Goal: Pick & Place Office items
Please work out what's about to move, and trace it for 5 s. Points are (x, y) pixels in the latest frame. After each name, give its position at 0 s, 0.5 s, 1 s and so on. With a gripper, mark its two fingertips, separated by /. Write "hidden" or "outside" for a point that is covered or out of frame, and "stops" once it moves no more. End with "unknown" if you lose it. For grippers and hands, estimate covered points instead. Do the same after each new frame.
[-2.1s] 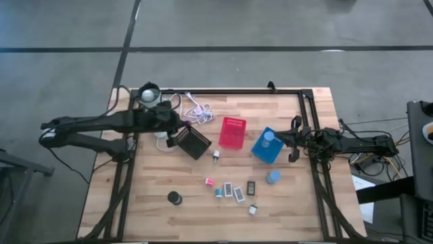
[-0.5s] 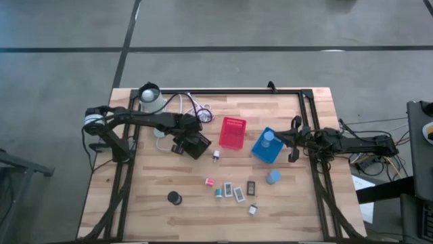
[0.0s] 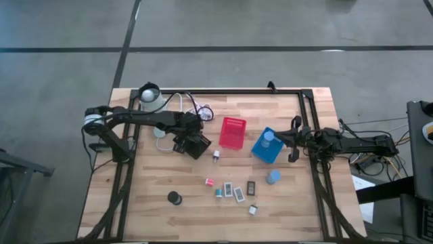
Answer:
robot's left gripper: (195, 133)/(193, 138) (188, 126)/(187, 132) (182, 118)/(182, 122) (178, 121)/(178, 122) (170, 126)/(170, 127) (170, 132)/(170, 132) (171, 134)/(171, 134) (172, 134)/(172, 135) stops
robot's right gripper: (274, 134)/(274, 134) (274, 134)/(274, 134) (274, 134)/(274, 134) (274, 134)/(274, 134) (273, 134)/(273, 134) (273, 134)/(273, 134) (273, 134)/(273, 134) (274, 134)/(274, 134) (275, 132)/(275, 132) (255, 162)/(254, 157) (254, 197)/(249, 187)

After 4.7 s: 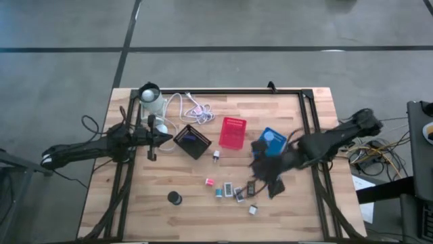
white charger plug: (253, 209) hidden hidden hidden hidden hidden hidden (248, 184) (271, 155) (290, 132) (292, 132)
robot's right gripper: (252, 176)/(249, 168) (256, 206)/(250, 196) (258, 216)/(250, 208) (256, 217)/(248, 211) (258, 214)/(250, 207) (257, 214)/(250, 209) (259, 213)/(254, 209) (250, 186)/(247, 179) (271, 142)/(270, 135) (286, 138)/(285, 131) (288, 136)/(288, 130)

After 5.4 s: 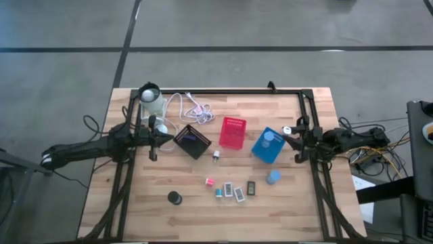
white charger plug: (286, 131) (285, 132) (285, 131) (288, 122) (286, 105) (273, 95) (256, 108) (239, 121) (229, 128) hidden hidden
robot's right gripper: (281, 135)/(282, 129) (280, 136)/(280, 131) (280, 136)/(280, 131) (287, 125)/(288, 119) (282, 108)/(285, 102) (265, 99)/(268, 93) (240, 113)/(242, 107) (231, 128)/(232, 124) (229, 136)/(230, 131) (230, 139)/(231, 135) (230, 140)/(231, 135)

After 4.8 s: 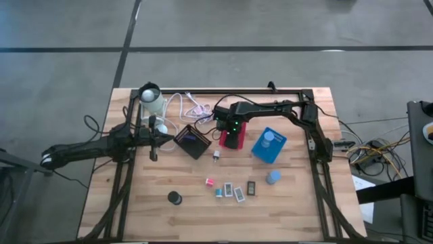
robot's right gripper: (230, 140)/(231, 135) (230, 140)/(231, 134) (229, 139)/(231, 131) (233, 122)/(234, 113) (253, 103)/(253, 103) (268, 113)/(268, 113) (278, 124)/(278, 124) (279, 129)/(279, 129) stops

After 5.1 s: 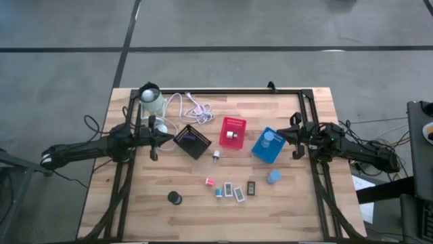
robot's right gripper: (276, 131)/(276, 131) (277, 130)/(277, 130) (280, 127)/(280, 127) (277, 143)/(277, 137) (278, 166)/(278, 155) (277, 179)/(276, 165) (275, 185)/(273, 171) (275, 185)/(273, 172) stops

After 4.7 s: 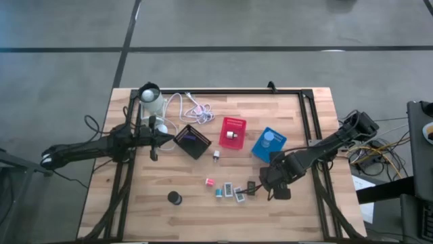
blue sand timer: hidden (270, 178) (267, 161) (268, 160) (269, 159) (269, 158) (271, 155) (275, 149) (275, 146) (271, 146) (266, 146)
robot's right gripper: (274, 183)/(272, 174) (272, 182)/(270, 173) (275, 165)/(273, 155) (282, 156)/(280, 147) (281, 158)/(279, 150) (277, 161)/(276, 154) (280, 159)/(278, 151) (284, 152)/(284, 143) (284, 148)/(286, 139) (279, 150)/(281, 141) (271, 149)/(273, 141)

